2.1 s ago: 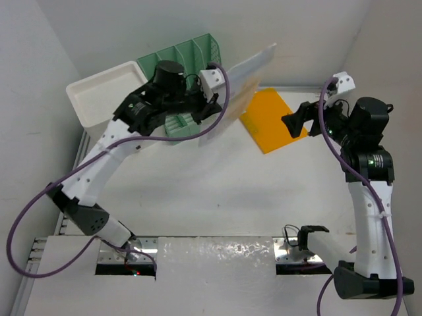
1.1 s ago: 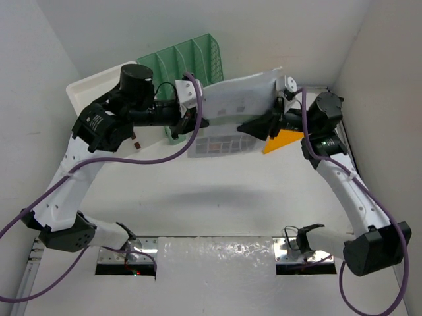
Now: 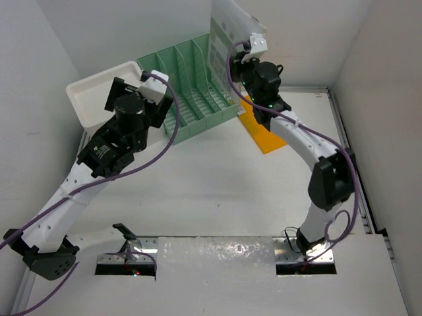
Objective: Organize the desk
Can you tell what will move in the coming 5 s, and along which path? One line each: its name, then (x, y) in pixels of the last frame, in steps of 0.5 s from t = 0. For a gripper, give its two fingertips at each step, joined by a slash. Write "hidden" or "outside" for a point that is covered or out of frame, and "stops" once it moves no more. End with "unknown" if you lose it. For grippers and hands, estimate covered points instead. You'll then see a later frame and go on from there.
translucent document pouch: (232, 49) (221, 46) (213, 59) (217, 58) (218, 56) (213, 62) (223, 65) stops
robot's left gripper: (119, 92)/(150, 102) (120, 91)/(150, 101) (125, 92)/(154, 102) (125, 91)/(154, 102) (125, 91)/(154, 102) (125, 91)/(154, 102) (127, 91)/(155, 103) (136, 95)/(163, 109) stops
robot's right gripper: (230, 56)/(230, 56) (218, 49)/(218, 49) (214, 67)/(214, 67) (212, 74)/(220, 72) (220, 70)/(220, 70) (211, 74)/(216, 72) (227, 85)/(248, 79) (275, 148)/(284, 156) (273, 151)/(275, 157) (272, 150)/(273, 152) (270, 145)/(271, 147)

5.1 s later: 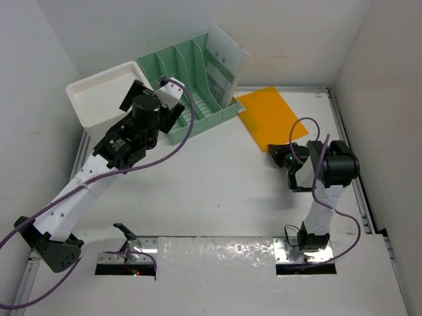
orange folder: (271, 118) (273, 119) (274, 119) (276, 121) (279, 129) (282, 134) (284, 132) (272, 119) (246, 96) (247, 100) (249, 103)
robot's left gripper: (134, 96)/(161, 110) (134, 96)/(161, 109) (148, 101)/(171, 118) (210, 135)/(214, 158) (239, 135)/(236, 155) (258, 130)/(257, 148) (260, 139)/(260, 140) (263, 122)/(264, 124) (238, 105)/(239, 105) (238, 109)/(240, 109) (239, 110)/(240, 110)
robot's right gripper: (270, 145)/(270, 147) (264, 140)/(265, 142) (269, 137)/(269, 137) (273, 140)/(273, 140) (278, 148)/(278, 148) (278, 152)/(278, 152) (278, 149)/(278, 149) (316, 102)/(331, 111) (270, 144)/(283, 142) (235, 136)/(251, 130) (246, 123)/(252, 123)

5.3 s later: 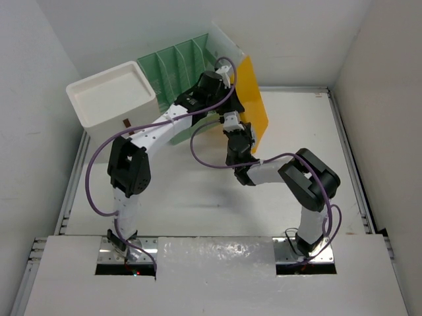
orange folder: (249, 105) (265, 110) (286, 114) (272, 98) (244, 80) (204, 53) (195, 48) (208, 26) (189, 49) (191, 46) (199, 30)
robot's left gripper: (241, 110)/(242, 110) (238, 108)/(254, 114) (226, 77)/(244, 91) (186, 76)/(209, 93) (142, 72)/(170, 86) (119, 81)/(148, 90) (115, 82)/(142, 91) (116, 83)/(143, 91) (113, 82)/(140, 90) (111, 79)/(138, 87) (112, 78)/(139, 86)
robot's right gripper: (249, 123)/(250, 123) (271, 133)/(273, 133) (278, 140)/(279, 140) (281, 132)/(282, 132) (264, 113)/(265, 112) (219, 76)/(220, 75) (211, 76)/(212, 75) (221, 50)/(223, 49) (206, 74)/(208, 74) (208, 72)/(210, 71) (215, 46)/(216, 45)

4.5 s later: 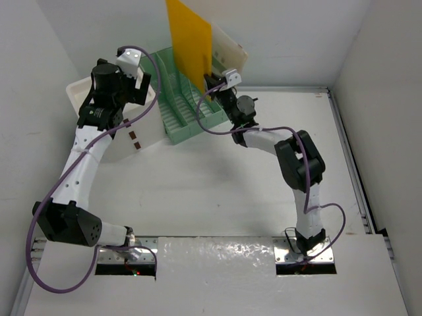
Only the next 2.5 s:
orange folder: (191, 46) (199, 30) (196, 44) (195, 62) (202, 69) (206, 72)
robot's right gripper: (208, 72)/(210, 71) (215, 46)/(216, 45) (210, 67)/(212, 67) (211, 83)/(213, 82) (213, 92)/(233, 85) (273, 135)/(295, 138)

